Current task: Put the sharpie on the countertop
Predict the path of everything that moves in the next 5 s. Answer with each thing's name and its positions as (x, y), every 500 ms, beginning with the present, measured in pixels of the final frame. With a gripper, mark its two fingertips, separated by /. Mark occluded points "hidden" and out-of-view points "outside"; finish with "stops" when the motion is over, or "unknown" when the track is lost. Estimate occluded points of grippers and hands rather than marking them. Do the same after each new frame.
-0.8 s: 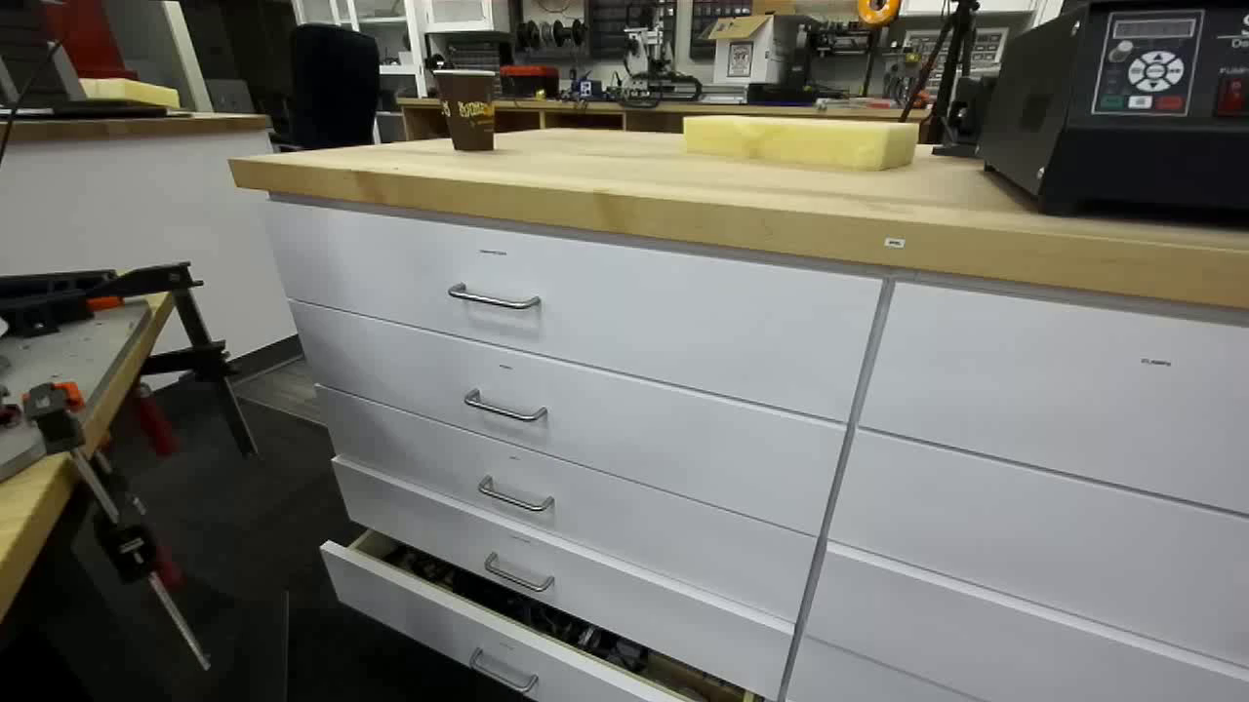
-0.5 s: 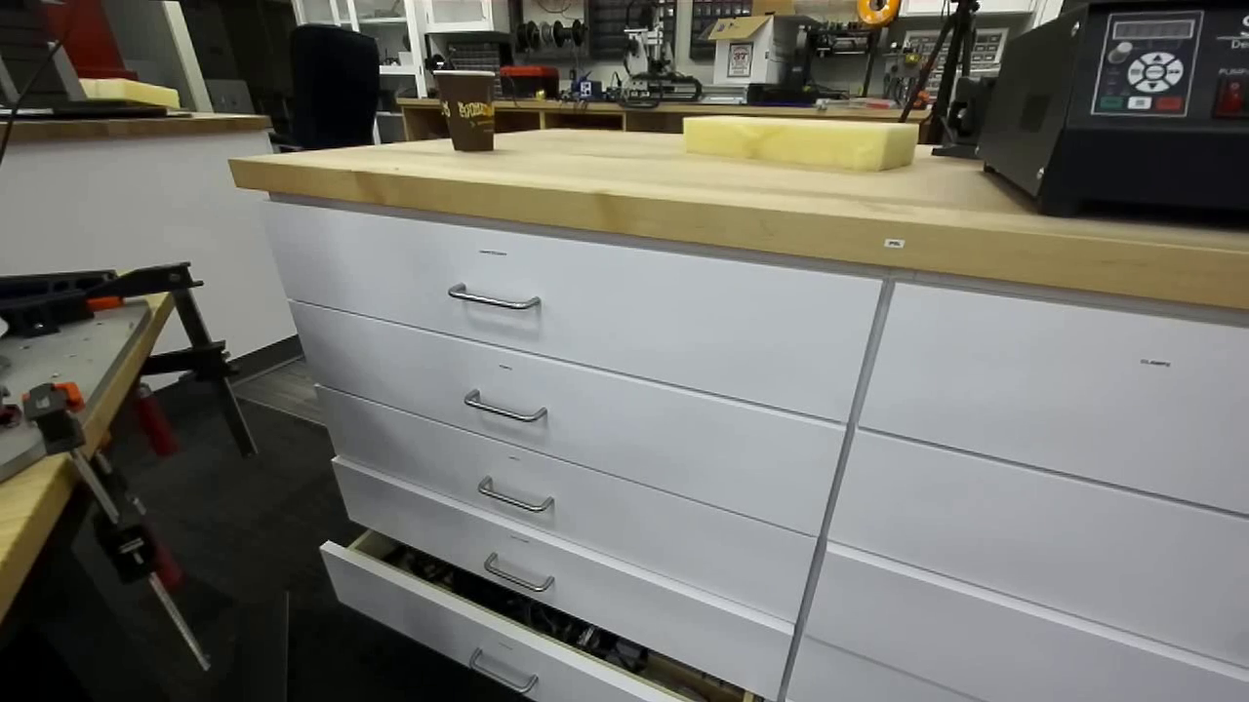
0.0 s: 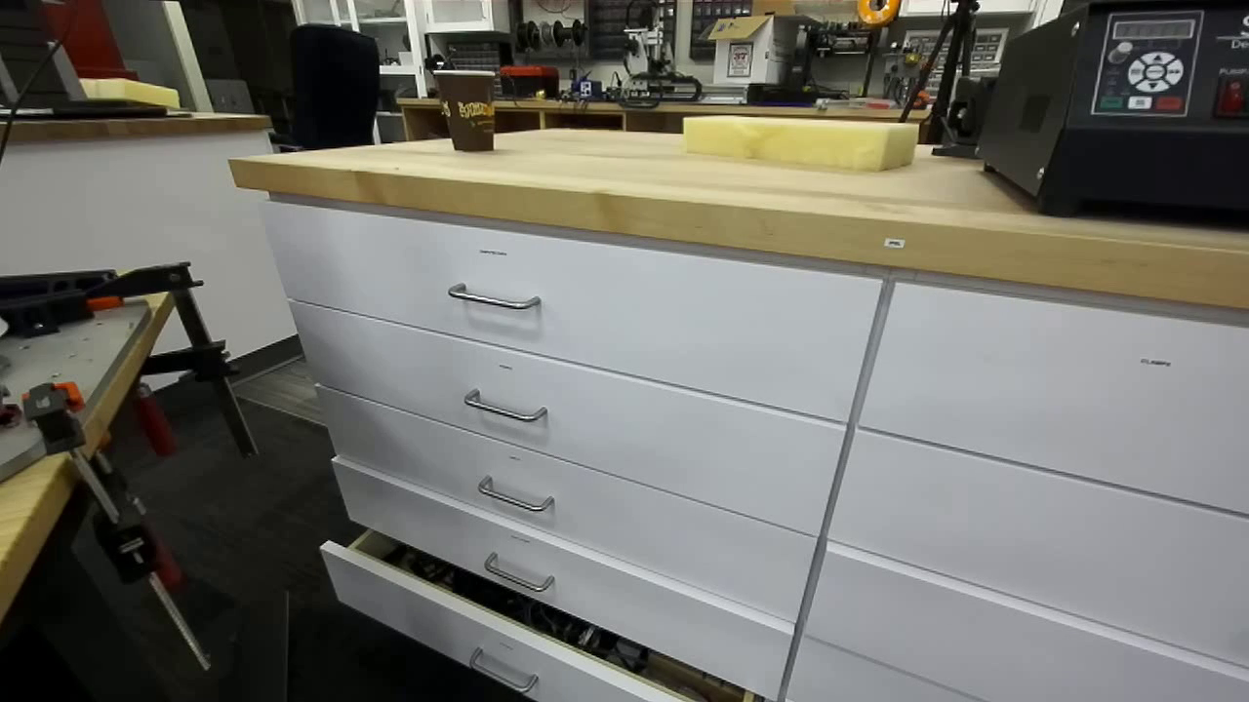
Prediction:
black robot gripper: outside outside outside (418, 27)/(465, 18) (423, 49)/(468, 41) (428, 57)/(473, 53) (428, 64)/(471, 61) (429, 68)/(472, 67) (435, 68)/(469, 68) (441, 67)/(464, 67) (448, 66)/(459, 66)

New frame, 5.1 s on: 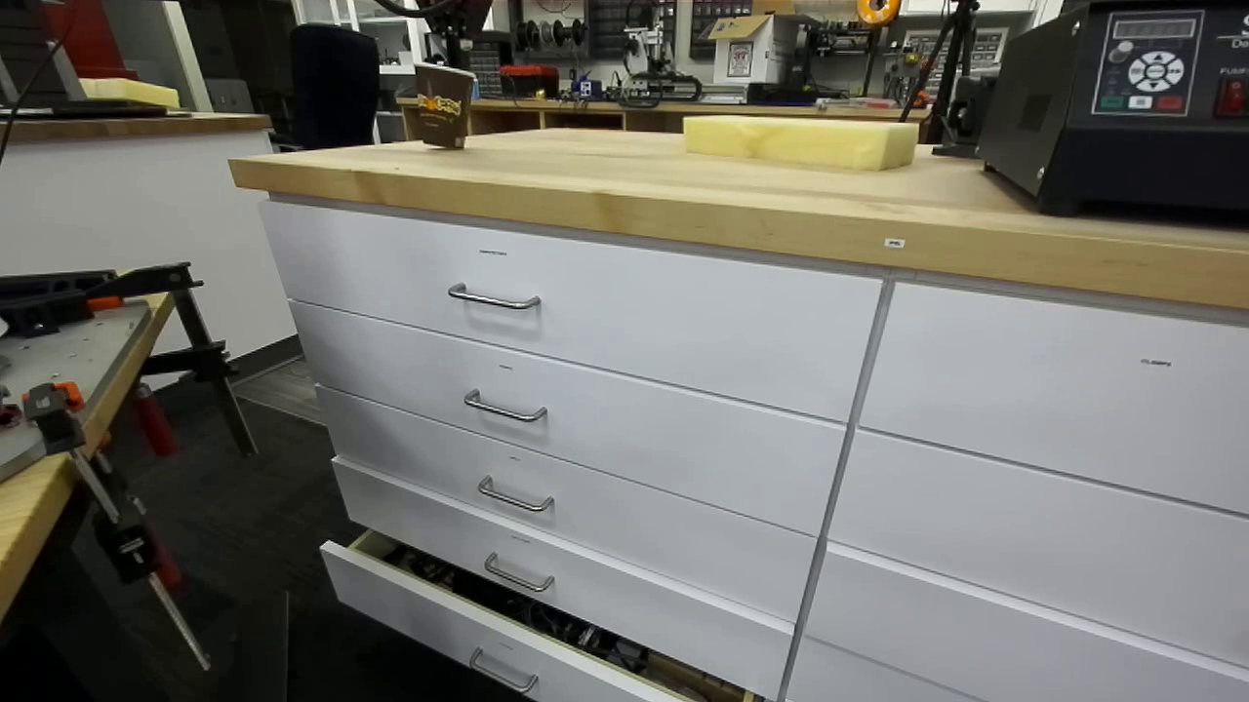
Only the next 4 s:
gray sharpie with black cap: (447, 99) (447, 98) (443, 86) (443, 59) (457, 30) (489, 45) (535, 80) (573, 119) (605, 152)
black robot gripper: (449, 66)/(459, 66) (449, 65)/(459, 65) (445, 52)/(454, 52) (443, 26)/(453, 26) (457, 3)/(467, 3) (489, 15)/(499, 15) (527, 39)/(537, 39) outside outside

